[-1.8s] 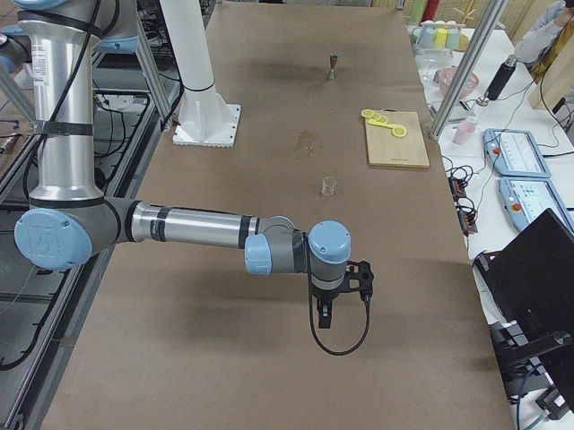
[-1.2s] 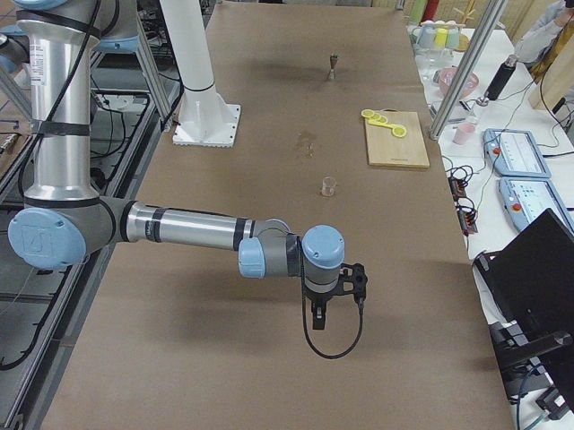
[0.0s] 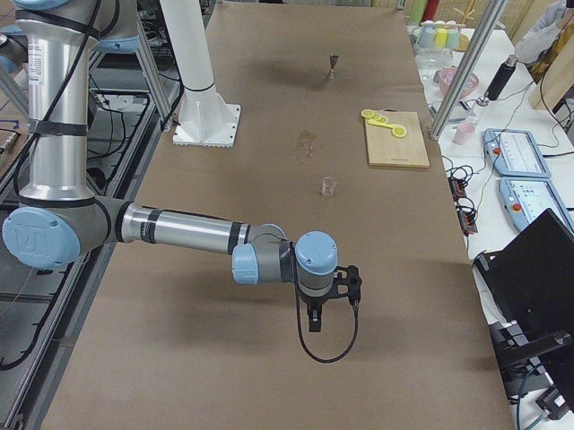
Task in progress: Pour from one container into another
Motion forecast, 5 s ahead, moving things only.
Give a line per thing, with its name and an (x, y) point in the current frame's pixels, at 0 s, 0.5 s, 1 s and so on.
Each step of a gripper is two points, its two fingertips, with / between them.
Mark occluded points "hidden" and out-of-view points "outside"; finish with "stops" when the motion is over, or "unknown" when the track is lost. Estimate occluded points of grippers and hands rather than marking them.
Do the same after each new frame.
robot's left gripper: outside outside outside (328, 3)/(331, 10) (327, 10)/(330, 17) (315, 25)/(319, 33) (310, 35)/(314, 43) (307, 42)/(310, 51) (307, 41)/(310, 50) (313, 39)/(315, 49) (309, 45)/(314, 53)
robot's right gripper: (314, 291)/(315, 324) (316, 277)/(319, 309) (321, 262)/(327, 293) (324, 237)/(337, 263) (322, 213)/(341, 234) (319, 182)/(343, 196) (313, 169)/(338, 180) (312, 176)/(338, 186) (315, 184)/(341, 193) (319, 187)/(344, 195) (315, 186)/(338, 193)

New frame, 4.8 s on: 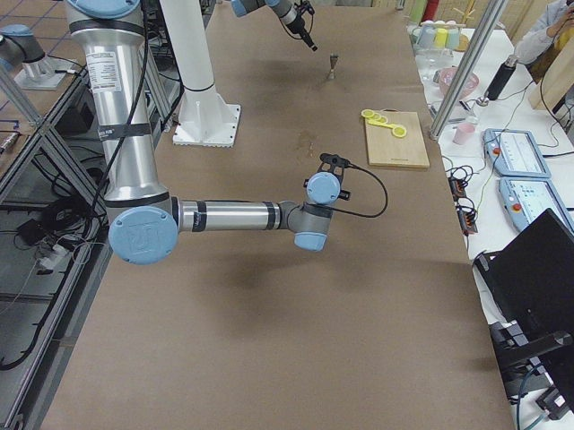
robot's left gripper: (310, 43)/(315, 51) (310, 45)/(315, 53) (310, 47)/(316, 55) (314, 52)/(319, 60) (317, 54)/(323, 63) (320, 59)/(326, 67) (325, 57)/(331, 67) (329, 61)/(336, 71) (331, 61)/(338, 70) stops

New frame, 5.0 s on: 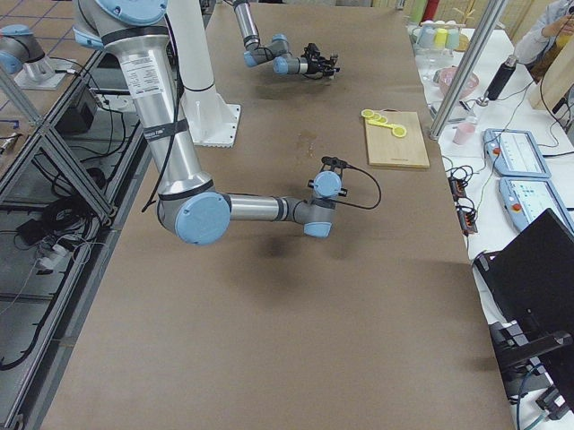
small clear glass cup: hidden hidden hidden hidden hidden hidden (348, 138) (340, 128) (339, 122) (337, 115) (336, 108)
metal jigger: (333, 66) (336, 62) (338, 57) (342, 56) (346, 56) (346, 66) (346, 73) hidden hidden hidden hidden
robot's left gripper: (333, 63)/(339, 71) (337, 65)/(339, 67) (342, 58)/(344, 61) (347, 55)/(349, 58) (353, 59)/(353, 62) (354, 72)/(354, 75) (351, 80)/(350, 84) (346, 86)/(343, 89) (341, 90)/(338, 93) (337, 94)/(334, 96) (336, 96)/(333, 98)
robot's right gripper: (322, 188)/(335, 192) (322, 188)/(334, 191) (323, 185)/(335, 188) (330, 173)/(342, 177) (338, 156)/(350, 160) (347, 144)/(359, 145) (344, 140)/(357, 140) (334, 131)/(347, 130) (332, 125)/(345, 126) (333, 119)/(346, 120) (332, 112)/(345, 113)

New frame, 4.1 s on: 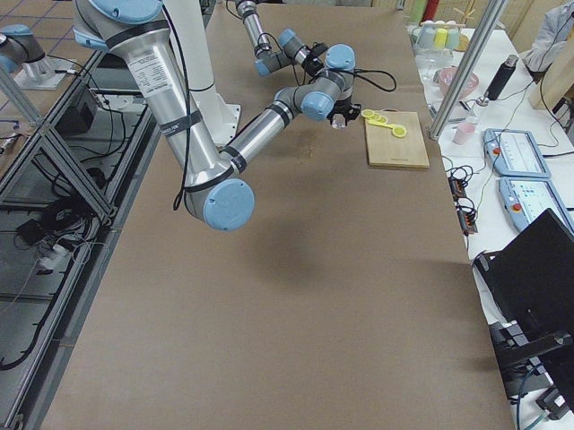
small clear glass cup: (338, 120) (337, 113) (336, 106) (328, 103) (319, 102) (313, 106) (309, 106) stops
metal jigger: hidden hidden hidden hidden (313, 102) (310, 106) (309, 111) (308, 115) stops
robot's left gripper: (340, 92)/(337, 94) (337, 95)/(333, 97) (336, 97)/(332, 99) (331, 100)/(328, 102) (321, 107)/(317, 108) (317, 110)/(313, 111) (316, 118)/(311, 119) (316, 124)/(311, 125) stops
robot's right gripper: (333, 124)/(345, 124) (333, 118)/(346, 119) (331, 110)/(344, 110) (323, 105)/(335, 106) (314, 107)/(326, 107) (310, 113)/(322, 114) (308, 113)/(321, 114) (301, 111)/(313, 112) (293, 114)/(306, 115) (293, 114)/(306, 115) (298, 111)/(311, 113)

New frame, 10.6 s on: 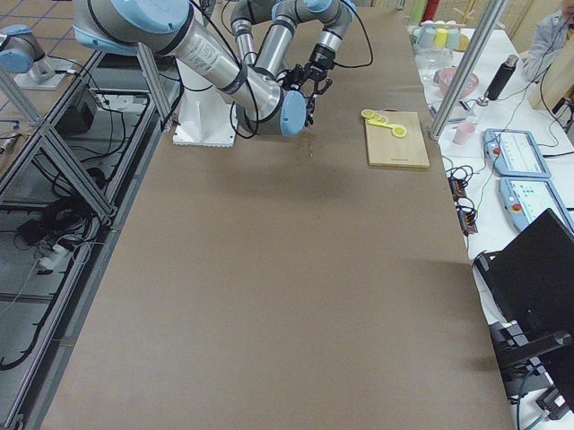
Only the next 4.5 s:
small clear glass cup: (305, 96) (305, 94) (305, 92) (315, 96) (327, 102) (335, 106) hidden hidden hidden hidden
metal jigger: (307, 117) hidden hidden hidden hidden hidden hidden hidden (336, 54) (338, 49)
robot's left gripper: (312, 125)/(308, 126) (312, 125)/(308, 126) (312, 123)/(308, 125) (317, 113)/(312, 115) (335, 92)/(331, 94) (345, 77)/(342, 80) (344, 67)/(341, 70) (342, 62)/(339, 64) (342, 60)/(339, 63) (344, 56)/(341, 59)
robot's right gripper: (296, 99)/(307, 105) (297, 93)/(308, 98) (297, 92)/(309, 98) (300, 99)/(314, 104) (317, 106)/(331, 110) (331, 114)/(345, 115) (344, 119)/(358, 121) (352, 127)/(365, 130) (355, 148)/(368, 152) (352, 170)/(365, 173)

